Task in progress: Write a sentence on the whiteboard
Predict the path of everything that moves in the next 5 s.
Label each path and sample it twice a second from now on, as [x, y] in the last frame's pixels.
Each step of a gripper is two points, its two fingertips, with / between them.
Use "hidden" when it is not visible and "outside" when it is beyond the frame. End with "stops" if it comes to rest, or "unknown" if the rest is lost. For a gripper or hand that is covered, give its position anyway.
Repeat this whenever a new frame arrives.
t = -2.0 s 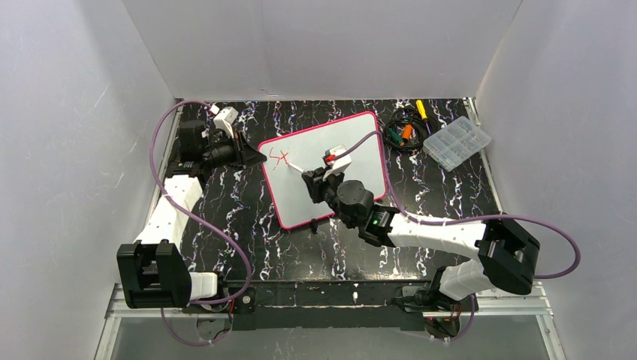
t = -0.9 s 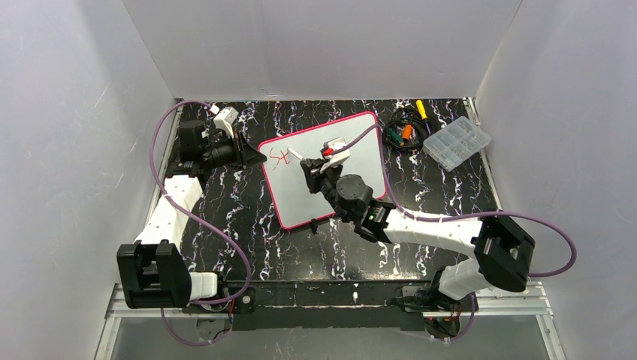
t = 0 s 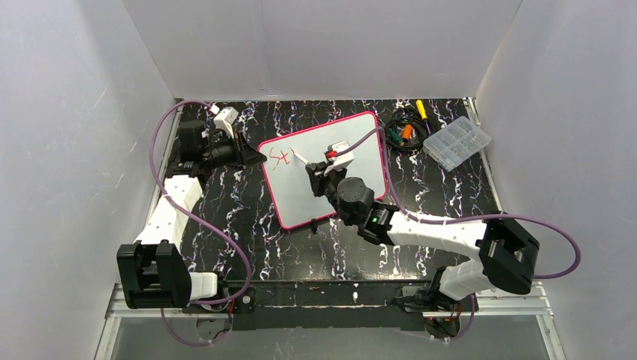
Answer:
white marker with red tip: [304, 161] [306, 166] [306, 163] [307, 160] [309, 158] [310, 156] [318, 155] [316, 156] [316, 156] [315, 159] [319, 161]
robot's right gripper: [308, 164]/[311, 163] [310, 169]/[313, 168] [310, 167]/[313, 166] [310, 163]/[313, 162] [312, 162]/[315, 161] [313, 159]/[317, 158] [325, 159]/[327, 158] [323, 159]/[326, 158] [323, 159]/[326, 158] [322, 162]/[325, 162] [327, 163]/[329, 163]

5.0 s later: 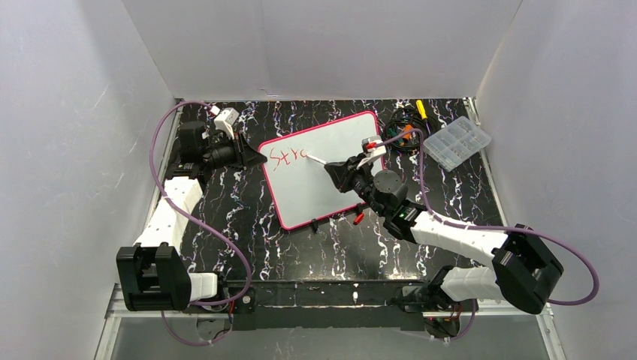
white marker with red tip: [320, 161] [317, 155] [320, 153] [322, 159] [322, 160] [322, 155] [327, 156] [329, 160] stops

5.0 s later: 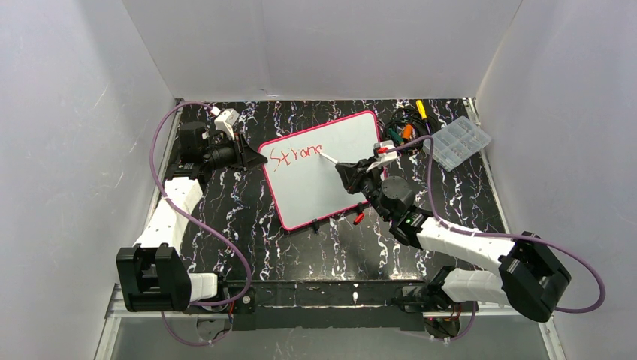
white marker with red tip: [331, 159] [332, 158] [333, 158] [333, 167] [334, 156] [337, 154] stops

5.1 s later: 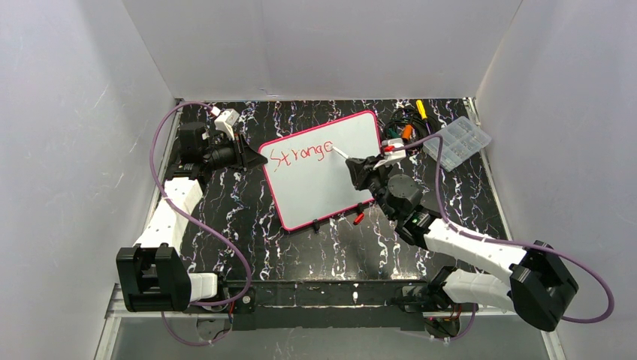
white marker with red tip: [342, 154] [340, 154] [342, 153] [343, 150] [345, 149] [348, 153] [349, 160] [347, 155] [349, 151] [351, 151] [359, 151]
robot's right gripper: [349, 158]/[351, 158] [346, 158]/[348, 157] [347, 156]/[350, 156] [348, 153]/[351, 153] [351, 152]/[354, 152] [353, 159]/[356, 158] [354, 164]/[357, 164] [352, 159]/[355, 158] [355, 155]/[358, 155] [355, 155]/[358, 155] [362, 154]/[365, 153]

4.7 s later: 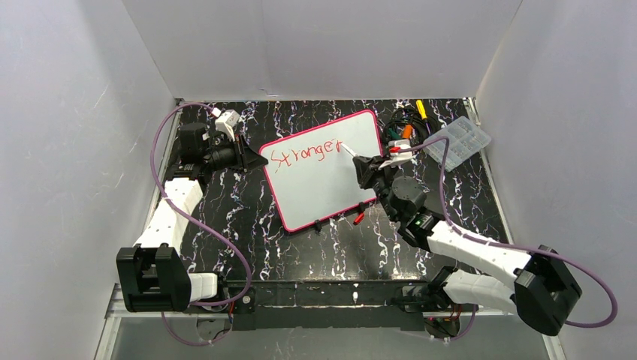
white marker with red tip: [351, 152] [365, 150] [340, 166] [315, 183] [309, 190] [313, 188] [313, 186] [310, 185] [312, 191] [316, 195] [315, 184]
robot's right gripper: [356, 156]/[359, 156] [370, 154]/[373, 154] [366, 155]/[369, 154] [324, 183]/[326, 181] [315, 191]/[317, 190] [318, 190]/[321, 189] [320, 188]/[323, 187] [316, 186]/[318, 185] [320, 191]/[322, 189] [322, 199]/[324, 198] [322, 186]/[324, 185]

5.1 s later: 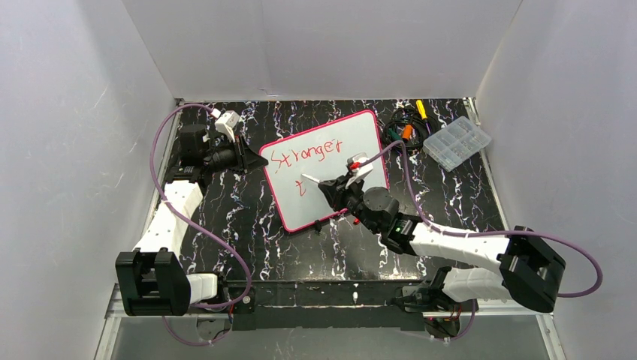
white marker with red tip: [315, 180] [315, 182] [319, 196] [320, 190] [324, 191] [329, 193] [329, 188] [328, 186] [330, 191] stops
robot's right gripper: [320, 183]/[322, 181] [322, 185]/[325, 184] [326, 197]/[328, 196] [327, 192]/[329, 191] [331, 194]/[334, 193] [335, 195]/[338, 194] [335, 189]/[338, 188] [331, 187]/[333, 186] [336, 194]/[338, 194] stops

